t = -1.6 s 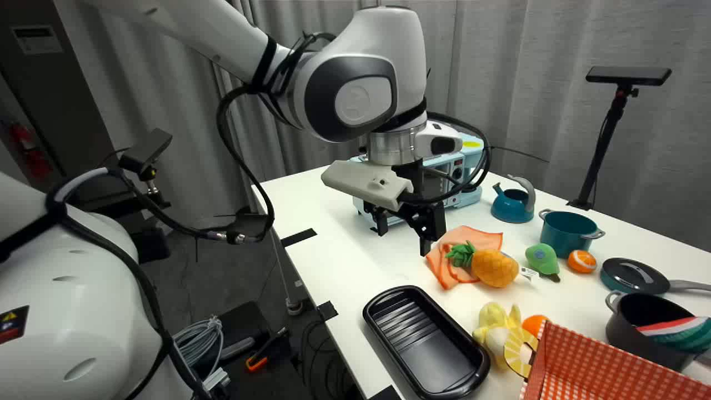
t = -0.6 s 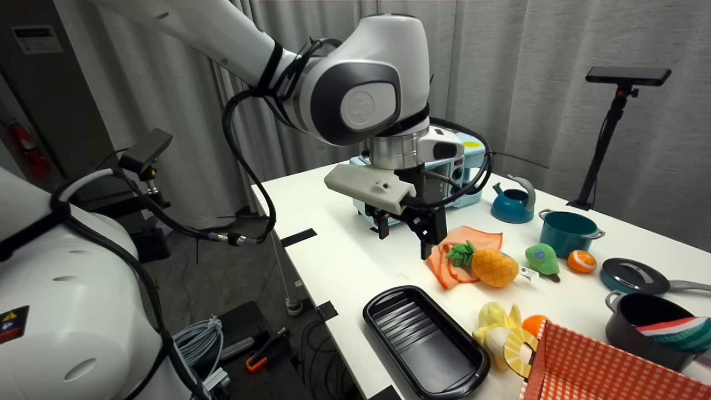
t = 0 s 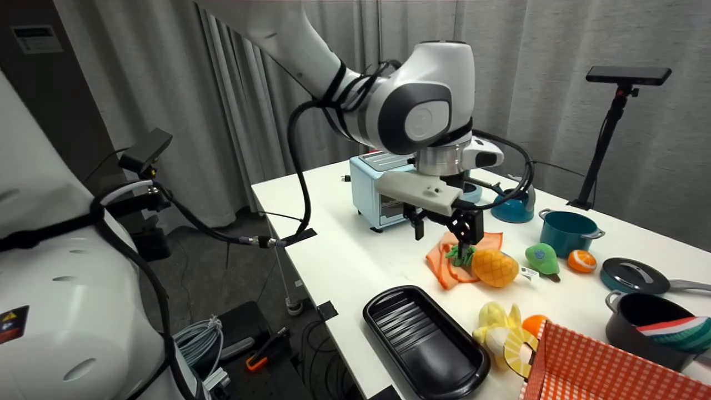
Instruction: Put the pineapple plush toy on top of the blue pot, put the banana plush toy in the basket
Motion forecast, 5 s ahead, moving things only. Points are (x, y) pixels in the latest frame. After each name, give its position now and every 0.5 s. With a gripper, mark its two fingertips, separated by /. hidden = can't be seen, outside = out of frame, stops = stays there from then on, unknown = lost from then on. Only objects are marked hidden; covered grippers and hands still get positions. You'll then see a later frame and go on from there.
pineapple plush toy: (487, 264) (487, 264) (487, 265) (487, 265) (499, 264) (526, 246) (542, 228) (554, 221) (566, 217) (573, 216) (579, 215)
gripper: (460, 256)/(421, 239) (493, 258)/(455, 243) (511, 266)/(474, 252) (514, 274)/(479, 261) (513, 269)/(497, 264) (538, 252)/(528, 249) (553, 230)/(544, 227) (570, 215)/(561, 212) (580, 216)/(571, 212) (598, 223)/(572, 213) (603, 215)/(567, 198)

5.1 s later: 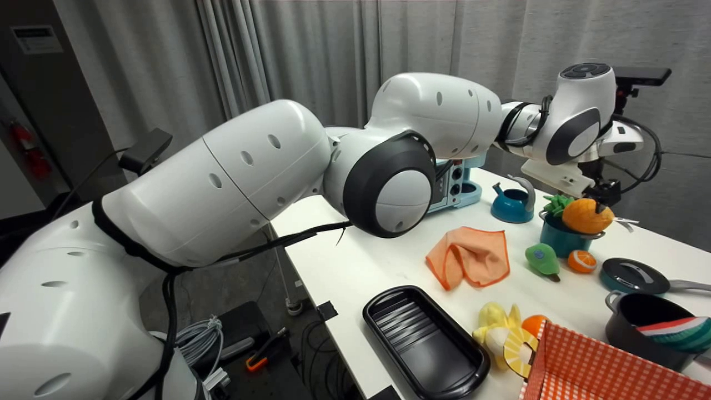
gripper: (599, 211)/(564, 195) (584, 193)/(551, 176) (586, 162)/(547, 148) (588, 141)/(544, 130) (585, 137)/(538, 128) (568, 152)/(520, 142) (535, 197)/(489, 181) (529, 247)/(484, 226) (527, 290)/(485, 263) (521, 323)/(481, 294) (513, 324)/(479, 299)

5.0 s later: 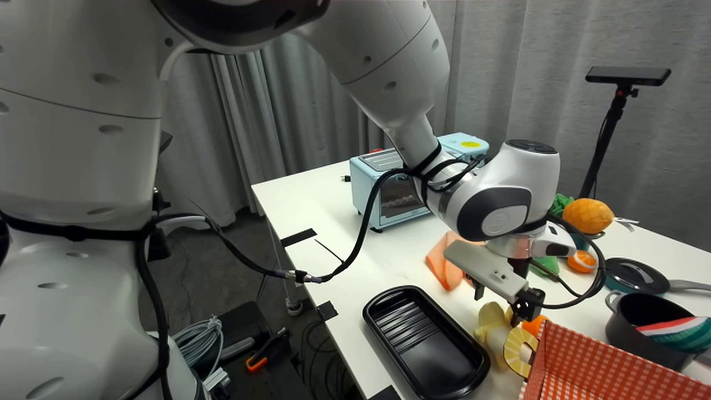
yellow banana plush toy: (499, 332) (503, 327) (508, 322) (528, 292) (565, 251) (617, 242) (664, 294) (684, 339) (651, 370) (621, 394) (603, 393)
gripper: (513, 324)/(479, 299) (504, 322)/(490, 312) (507, 317)/(504, 314) (532, 282)/(528, 279) (567, 233)/(563, 231) (628, 215)/(622, 214) outside outside/(708, 335) (663, 387)/(656, 381) (664, 398)/(633, 369) (701, 365)/(627, 313)

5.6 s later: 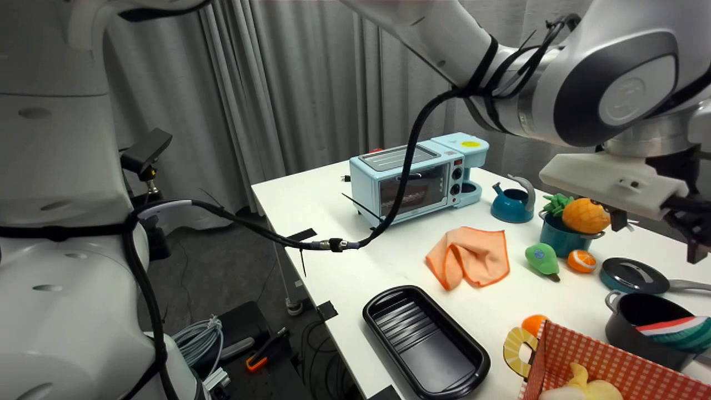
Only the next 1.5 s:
gripper: (694, 260)/(622, 231) (660, 210)/(597, 192) (651, 200)/(590, 184) (651, 202)/(590, 186)

